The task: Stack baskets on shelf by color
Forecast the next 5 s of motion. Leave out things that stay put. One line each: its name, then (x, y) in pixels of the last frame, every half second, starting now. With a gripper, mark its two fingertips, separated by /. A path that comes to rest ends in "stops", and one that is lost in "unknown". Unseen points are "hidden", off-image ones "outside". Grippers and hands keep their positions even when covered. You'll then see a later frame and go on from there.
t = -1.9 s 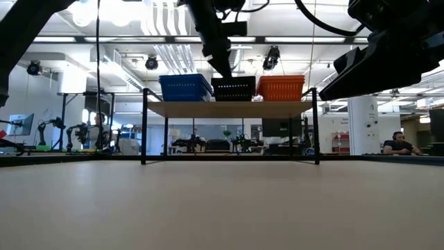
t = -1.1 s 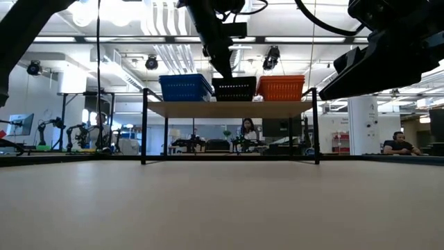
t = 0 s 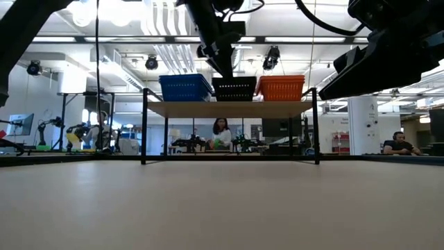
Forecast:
robot's left gripper: (228, 80)/(229, 80) (226, 80)/(228, 80) (225, 66)/(227, 66) (176, 59)/(178, 60) (184, 81)/(184, 81) (187, 69)/(187, 69) (175, 54)/(175, 53) (170, 60)/(170, 59) (141, 64)/(141, 63) (120, 80)/(120, 79) (118, 75)/(118, 75)
robot's right gripper: (315, 109)/(312, 110) (314, 109)/(312, 110) (315, 109)/(312, 110) (314, 106)/(312, 107) (313, 102)/(310, 103) (310, 95)/(308, 96) (342, 54)/(339, 57) (349, 62)/(349, 63) (360, 76)/(360, 76) stops

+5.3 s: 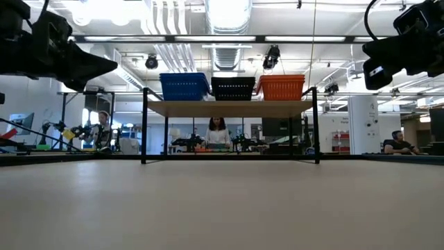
robot's left gripper: (115, 72)/(115, 72) (111, 73)/(111, 73) (112, 97)/(112, 97) (111, 108)/(111, 108) (110, 109)/(110, 109) (110, 63)/(110, 63) (103, 65)/(103, 65) (105, 59)/(105, 59) stops
robot's right gripper: (362, 76)/(362, 76) (361, 81)/(360, 81) (348, 73)/(348, 73) (343, 77)/(343, 77) stops

